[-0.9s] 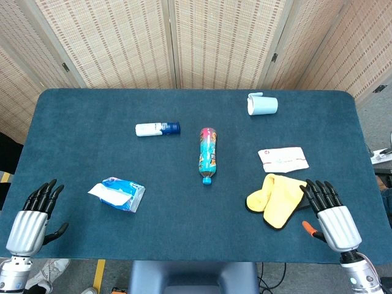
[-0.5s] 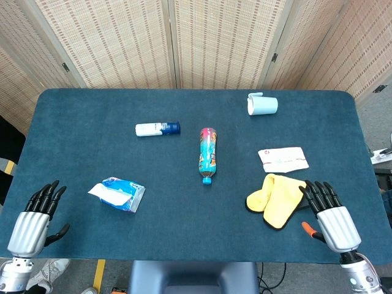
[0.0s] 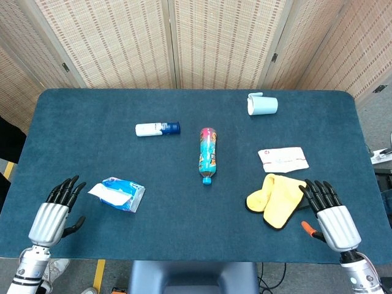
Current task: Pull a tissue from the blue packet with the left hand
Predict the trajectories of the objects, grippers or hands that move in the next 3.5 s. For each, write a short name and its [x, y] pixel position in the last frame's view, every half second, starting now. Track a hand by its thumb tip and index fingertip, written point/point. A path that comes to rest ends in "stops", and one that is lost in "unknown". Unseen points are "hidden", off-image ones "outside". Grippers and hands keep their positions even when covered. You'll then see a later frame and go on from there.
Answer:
white tissue: [111, 194] [111, 194] [111, 195] [113, 194] [116, 186] [97, 192] [85, 202] [85, 211]
left robot hand: [84, 217]/[85, 183] [107, 209]/[113, 181] [108, 203]/[114, 184] [106, 195]/[109, 190] [105, 182]/[110, 177] [75, 189]/[80, 186] [61, 204]/[63, 187] [69, 220]/[64, 182]

